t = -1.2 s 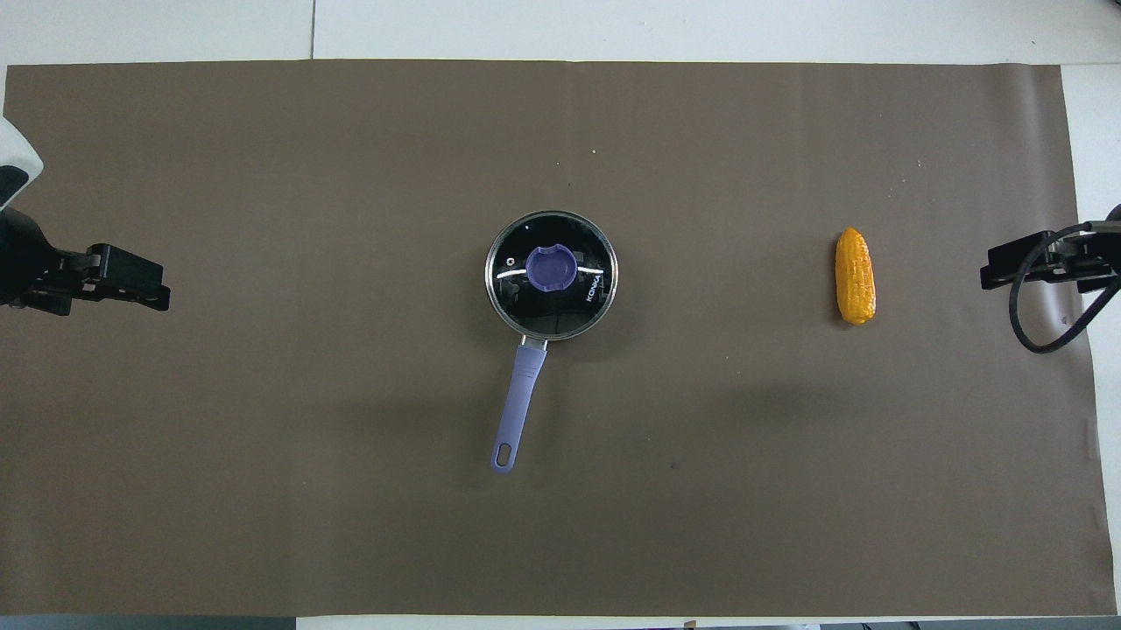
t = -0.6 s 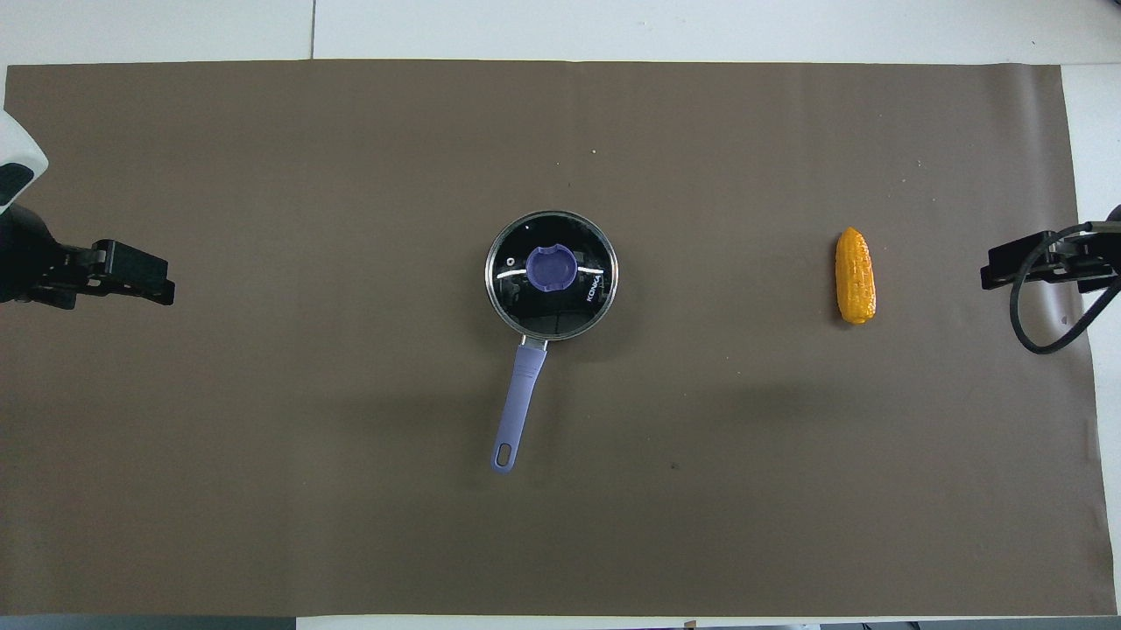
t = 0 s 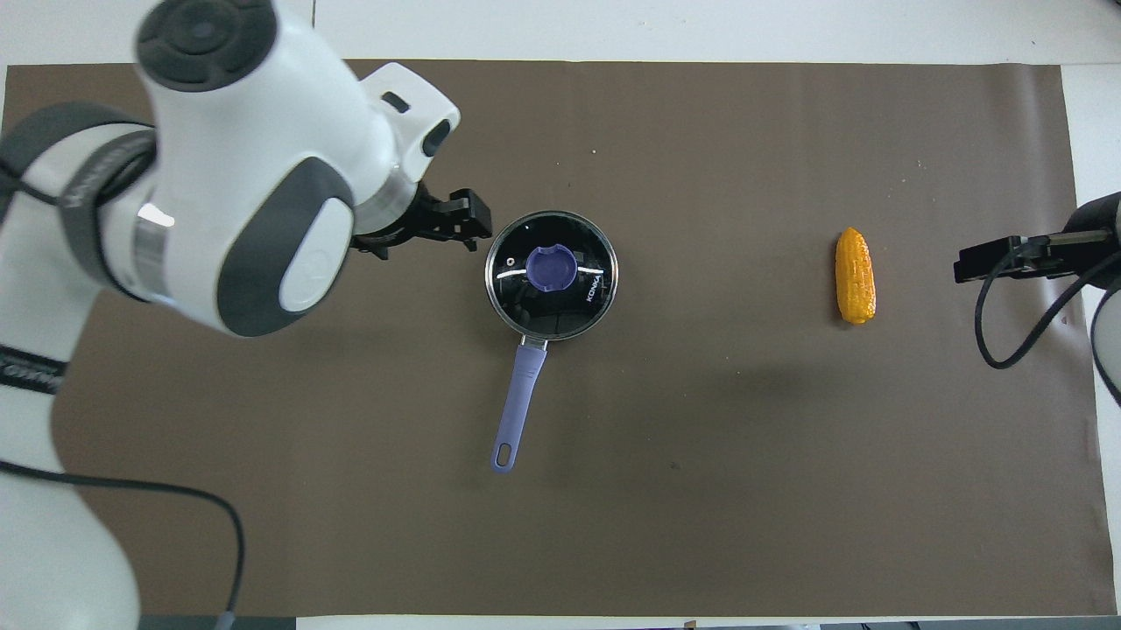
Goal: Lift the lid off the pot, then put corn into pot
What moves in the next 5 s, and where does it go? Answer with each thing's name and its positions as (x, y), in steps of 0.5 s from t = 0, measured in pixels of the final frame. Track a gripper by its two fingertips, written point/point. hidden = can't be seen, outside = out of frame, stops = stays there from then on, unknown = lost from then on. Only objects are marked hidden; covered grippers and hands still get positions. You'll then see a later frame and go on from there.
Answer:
glass lid with purple knob: (552, 275) (552, 275) (552, 275) (552, 275) (552, 275) (552, 275) (550, 275) (485, 256) (260, 229) (207, 258) (204, 283)
yellow corn cob: (855, 277) (855, 277) (855, 277) (855, 277) (850, 266) (841, 247) (801, 237) (795, 233) hidden hidden hidden
robot's left gripper: (464, 238)/(382, 247) (566, 241)/(493, 244) (586, 263)/(516, 263) (583, 265)/(514, 265) (583, 260)/(514, 261) (575, 263)/(525, 263) (572, 264)/(524, 264) (501, 235)/(445, 240) (251, 200)/(195, 206) (206, 259)/(160, 263) (208, 269)/(164, 273)
robot's right gripper: (1045, 268)/(960, 272) (914, 280)/(847, 283) (889, 298)/(827, 298) (877, 302)/(828, 302) (870, 303)/(844, 304) (858, 278)/(830, 279) (816, 266)/(786, 267) (811, 261)/(780, 262) (619, 268)/(588, 267) (569, 289)/(539, 286) (569, 299)/(540, 297)

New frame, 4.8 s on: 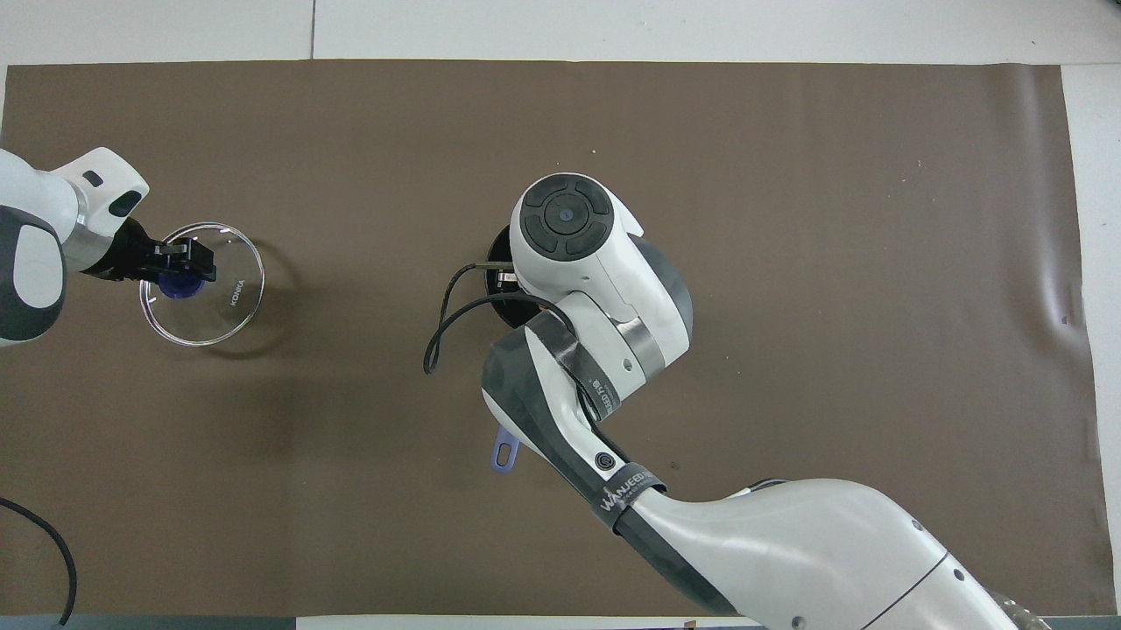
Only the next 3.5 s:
robot's left gripper: (205, 271)/(160, 275) (209, 272)/(165, 273) (213, 273)/(170, 271) (210, 248)/(145, 244) (144, 262)/(57, 263) (156, 302)/(67, 306) (146, 294)/(52, 296) (152, 287)/(60, 291)
robot's right gripper: (568, 295)/(539, 292) (572, 303)/(542, 300) (621, 261)/(551, 252) (855, 202)/(772, 201) (1035, 251)/(938, 252) (1070, 271)/(977, 280) (1076, 283)/(983, 291) (1083, 278)/(990, 285)

